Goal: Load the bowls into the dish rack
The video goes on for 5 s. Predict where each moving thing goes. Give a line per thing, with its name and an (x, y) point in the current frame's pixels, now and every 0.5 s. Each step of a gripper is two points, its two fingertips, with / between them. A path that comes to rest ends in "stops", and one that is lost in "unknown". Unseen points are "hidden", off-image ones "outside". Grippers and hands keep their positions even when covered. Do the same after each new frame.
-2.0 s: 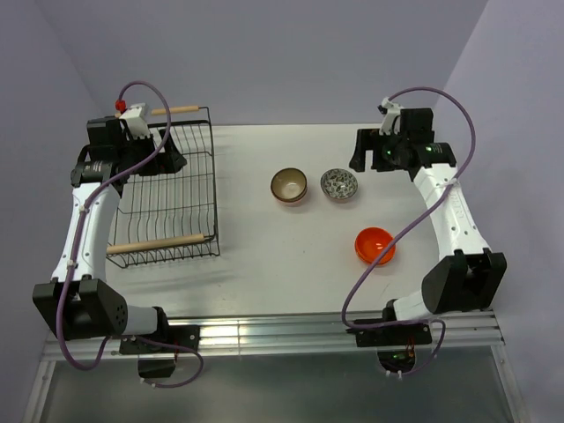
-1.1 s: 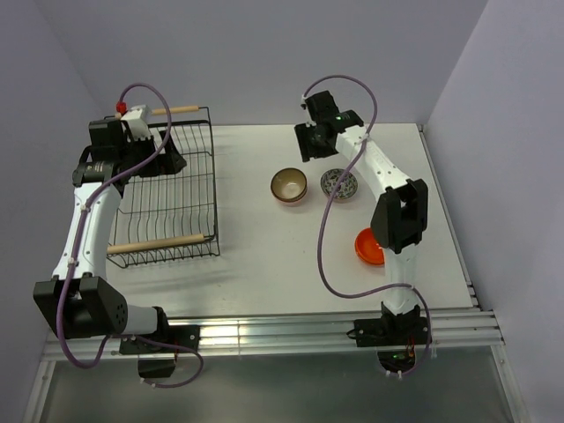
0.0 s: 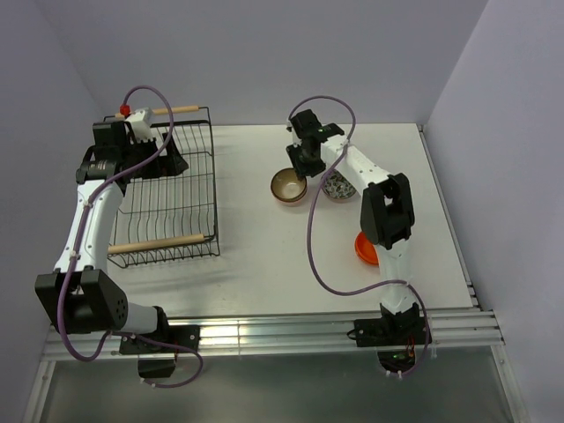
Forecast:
brown bowl with dark rim: (289, 185) (289, 185) (288, 186) (288, 158) (281, 150) (269, 155) (266, 153) (263, 154) (258, 157) stops
robot's left gripper: (159, 168)/(187, 165) (160, 169)/(187, 166) (160, 170)/(187, 167) (169, 149)/(193, 147) (223, 130)/(242, 132) (246, 144)/(271, 146) (245, 157)/(270, 155) (250, 167)/(273, 161) (252, 169)/(273, 161) (249, 169)/(268, 162) (248, 170)/(264, 163)
robot's right gripper: (300, 180)/(311, 176) (303, 180)/(308, 179) (305, 180)/(305, 180) (306, 157)/(306, 157) (301, 154)/(301, 154) (283, 159)/(283, 159) (279, 156)/(279, 156) (276, 158)/(276, 158) (268, 160)/(268, 160) stops

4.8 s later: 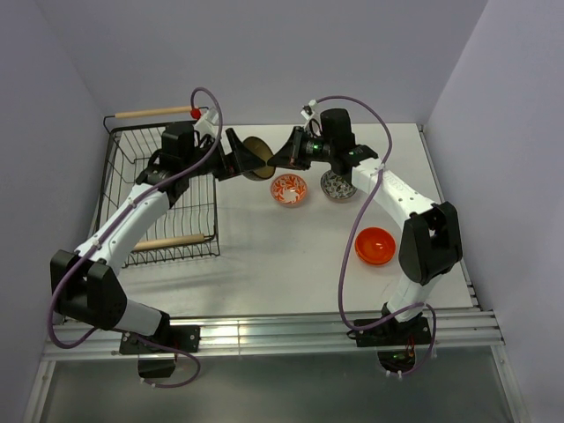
brown bowl with dark rim: (256, 159) (256, 160) (256, 161) (255, 163) (251, 164) (228, 156) (188, 145) (156, 147) (141, 158) (142, 167) (145, 168)
robot's left gripper: (248, 170)/(265, 163) (248, 170)/(262, 163) (248, 171)/(261, 164) (247, 175)/(260, 168) (242, 174)/(255, 167) (228, 174)/(241, 166) (168, 143)/(185, 135) (131, 144)/(155, 142) (130, 163)/(153, 163) (128, 169)/(150, 173) (130, 167)/(151, 173)
robot's right gripper: (268, 162)/(268, 162) (268, 164)/(268, 164) (267, 164)/(269, 165) (260, 163)/(269, 168) (258, 162)/(270, 168) (262, 164)/(276, 170) (275, 159)/(290, 166) (277, 159)/(291, 165) (277, 160)/(292, 166) stops

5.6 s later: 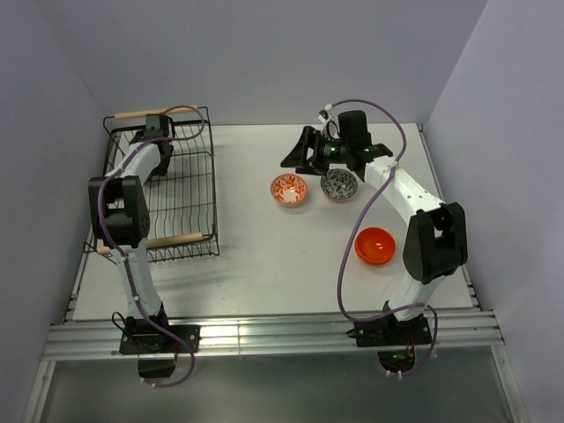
robot's left gripper: (131, 166)/(152, 173) (136, 165)/(155, 173) (138, 166)/(160, 174) (142, 166)/(168, 176) (143, 166)/(169, 176) (147, 168)/(174, 177) (152, 156)/(182, 164) (188, 144)/(213, 155) (203, 156)/(225, 165) stops
robot's right gripper: (282, 164)/(296, 170) (282, 164)/(296, 170) (282, 164)/(296, 170) (282, 164)/(296, 170) (282, 164)/(297, 170) (283, 166)/(297, 172) (288, 169)/(303, 174) (341, 165)/(357, 168) (352, 183)/(367, 185) (352, 188)/(363, 190) (352, 187)/(356, 187)

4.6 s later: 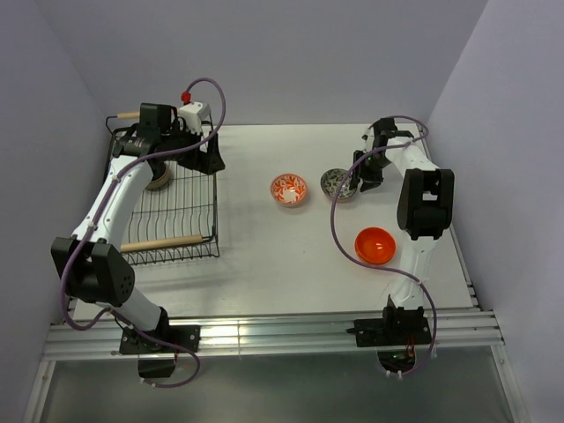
pink bowl with black-and-white floral interior: (339, 185) (340, 179) (333, 166) (297, 146) (277, 162) (275, 165) (273, 167) (271, 169) (271, 170) (270, 173) (263, 172)
robot's left gripper: (202, 158)/(224, 166) (203, 160)/(226, 167) (214, 159)/(235, 161) (237, 144)/(251, 139) (256, 164)/(266, 158) (260, 168)/(269, 162) (262, 175)/(272, 167) (262, 179)/(272, 171) (263, 180)/(271, 173) stops
robot's right gripper: (351, 189)/(361, 191) (353, 186)/(354, 187) (355, 169)/(355, 169) (304, 149)/(304, 149) (286, 162)/(286, 162) (283, 165)/(283, 165) (282, 165)/(282, 165) (281, 167)/(281, 167) (281, 169)/(282, 168) (275, 170)/(283, 168) (271, 171)/(288, 167)

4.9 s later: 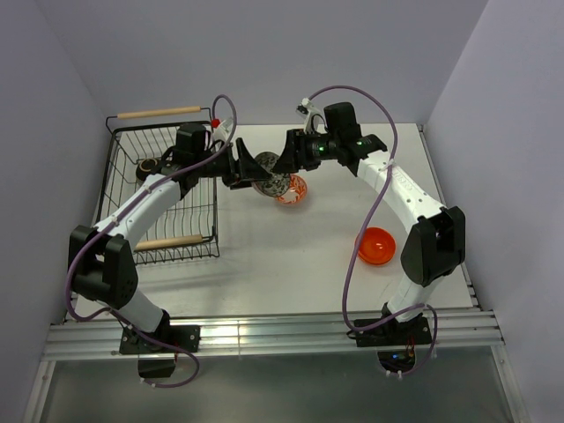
pink bowl with black-and-white floral interior: (270, 174) (245, 165) (196, 141) (167, 141) (170, 157) hidden hidden hidden hidden hidden hidden
robot's left gripper: (261, 183)/(270, 176) (245, 176)/(254, 169) (187, 139)/(199, 139) (155, 136)/(170, 146) (157, 154)/(170, 169) (177, 162)/(183, 182) (178, 152)/(182, 171) (180, 151)/(183, 170) stops
robot's right gripper: (273, 170)/(286, 167) (271, 174)/(289, 170) (283, 163)/(301, 161) (286, 163)/(305, 161) (287, 163)/(306, 161) (287, 164)/(307, 163) stops

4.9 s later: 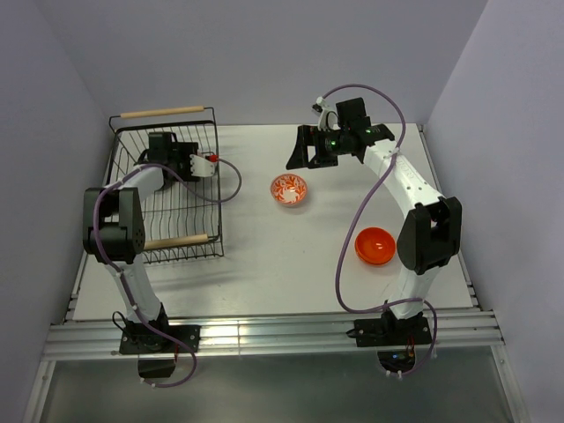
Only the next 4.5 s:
robot's left gripper: (184, 149)/(185, 169) (183, 148)/(184, 172) (187, 151)/(186, 176) (187, 147)/(186, 172) (188, 150)/(186, 175) (190, 156)/(187, 181) (193, 153)/(192, 178) (192, 141)/(193, 168) (184, 125)/(198, 153) (192, 154)/(210, 174)
robot's right gripper: (288, 167)/(308, 166) (289, 166)/(310, 166) (289, 167)/(309, 167) (288, 166)/(308, 166) (288, 166)/(308, 166) (288, 166)/(308, 166) (288, 166)/(308, 166) (293, 167)/(313, 167) (303, 173)/(322, 173) (300, 186)/(316, 185)

